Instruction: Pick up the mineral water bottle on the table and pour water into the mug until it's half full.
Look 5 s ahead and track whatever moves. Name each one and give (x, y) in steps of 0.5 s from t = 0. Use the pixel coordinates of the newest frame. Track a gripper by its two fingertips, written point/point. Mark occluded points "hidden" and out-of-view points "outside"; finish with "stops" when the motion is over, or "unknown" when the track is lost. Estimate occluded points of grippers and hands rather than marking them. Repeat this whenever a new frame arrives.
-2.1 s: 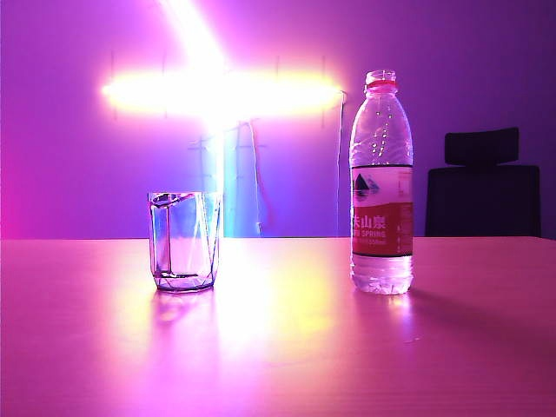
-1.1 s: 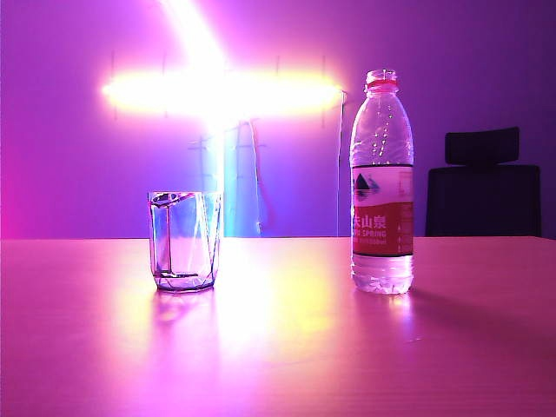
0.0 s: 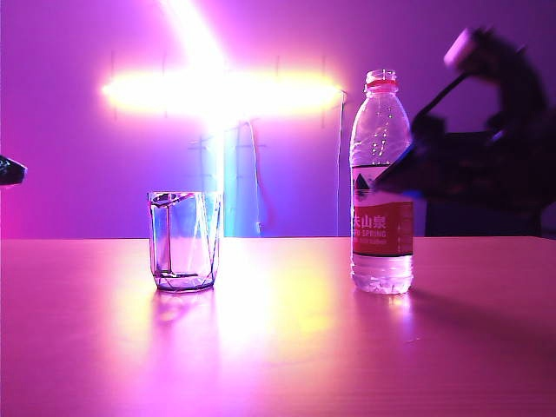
clear water bottle with red label: (381, 184) (381, 184) (381, 184) (372, 175) (338, 162) (287, 173) (281, 182) (291, 179) (298, 173) (296, 167) (297, 165)
robot's left gripper: (28, 166)/(28, 166) (28, 166)/(28, 166) (28, 166)/(28, 166) (11, 156)/(11, 156) outside stops
robot's right gripper: (379, 182)/(440, 192) (356, 208)/(415, 214) (343, 211)/(400, 217) (357, 211)/(387, 214) (315, 189)/(339, 179) (289, 203)/(303, 180) (293, 209)/(298, 180) (313, 202)/(313, 171) (319, 190)/(317, 159) (317, 184)/(314, 153) (320, 182)/(317, 151)

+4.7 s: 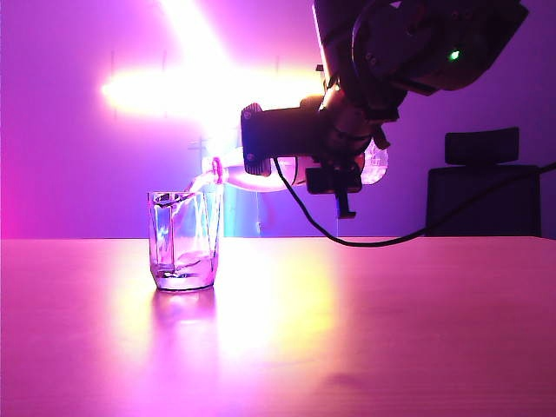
clear water bottle with red label: (295, 166) (297, 164) (294, 160) (339, 156) (386, 172) (396, 183) (392, 184) stops
robot's right gripper: (318, 183)/(315, 152) (320, 181)/(317, 150) (306, 184)/(309, 157) (320, 157)/(344, 143) (376, 195)/(404, 198) (362, 208)/(410, 215) (380, 214)/(444, 230) (439, 128)/(498, 158) (501, 80)/(502, 81) (505, 69)/(507, 70) outside

